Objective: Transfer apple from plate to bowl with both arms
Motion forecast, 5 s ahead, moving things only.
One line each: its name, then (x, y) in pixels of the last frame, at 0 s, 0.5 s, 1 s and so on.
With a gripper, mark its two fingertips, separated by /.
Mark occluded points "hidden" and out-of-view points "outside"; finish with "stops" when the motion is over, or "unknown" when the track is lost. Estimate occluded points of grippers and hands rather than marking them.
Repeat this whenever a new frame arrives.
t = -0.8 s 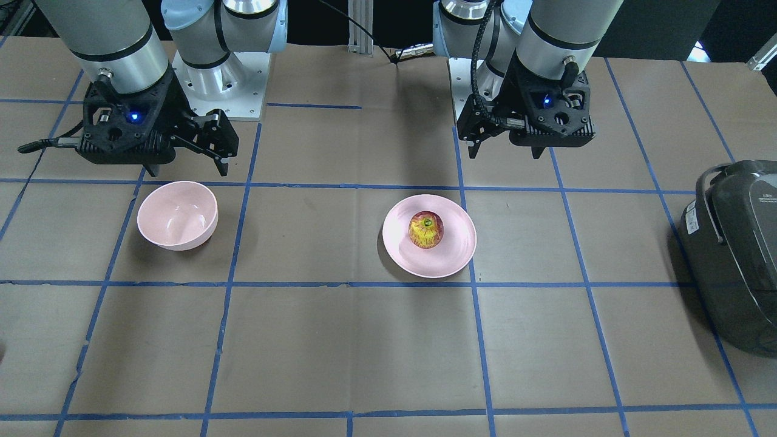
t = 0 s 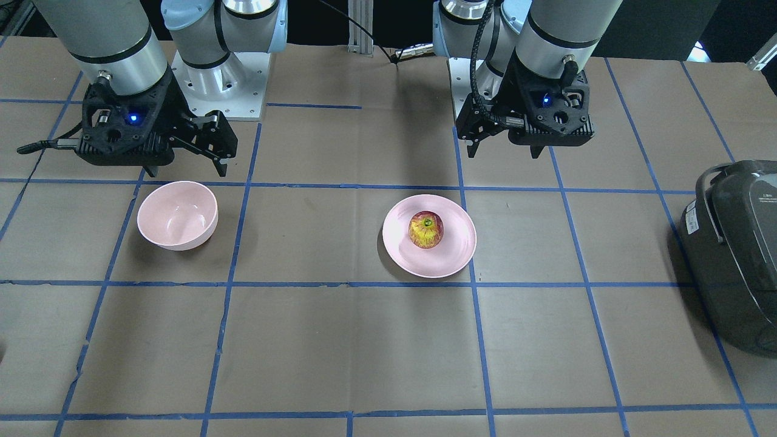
red-yellow apple: (425, 229) (425, 229) (425, 229) (425, 229) (425, 229) (426, 224) (431, 203) (433, 189) (433, 181) (432, 174) (380, 192)
pink bowl: (177, 215) (177, 215) (177, 215) (177, 215) (177, 215) (185, 218) (219, 231) (245, 234) (266, 229) (285, 223) (285, 223)
robot's left gripper: (530, 156)/(472, 155) (512, 185)/(460, 188) (472, 223)/(429, 229) (452, 228)/(410, 231) (446, 226)/(405, 230) (441, 228)/(405, 231) (444, 214)/(411, 216) (454, 173)/(417, 176) (453, 167)/(416, 171) (427, 171)/(391, 178) (345, 194)/(313, 208)
robot's right gripper: (223, 172)/(161, 173) (196, 180)/(135, 181) (149, 194)/(94, 194) (160, 220)/(113, 220) (168, 222)/(129, 221) (151, 224)/(143, 224) (171, 230)/(169, 230) (235, 226)/(233, 226) (253, 218)/(251, 218) (258, 222)/(242, 220) (221, 229)/(170, 221)

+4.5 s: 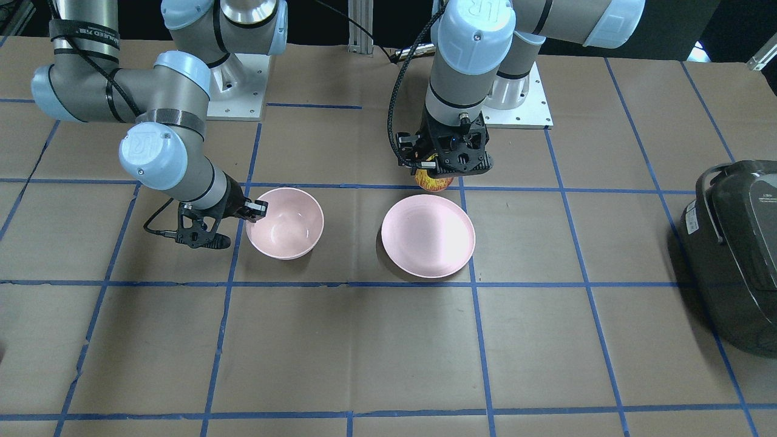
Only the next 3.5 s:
red-yellow apple: (433, 174) (381, 192) (328, 210) (275, 228) (281, 230) stops
robot's left gripper: (428, 171)/(392, 178) (347, 194)/(314, 208) (294, 212)/(265, 230) (295, 207)/(257, 229) (322, 195)/(276, 211) (431, 168)/(377, 168) (533, 166)/(474, 157) (550, 155)/(490, 145)
robot's right gripper: (258, 222)/(243, 220) (222, 229)/(172, 221) (142, 206)/(83, 190) (120, 201)/(59, 183) (125, 200)/(65, 183) (189, 197)/(126, 188) (212, 196)/(150, 191) (213, 196)/(152, 190)

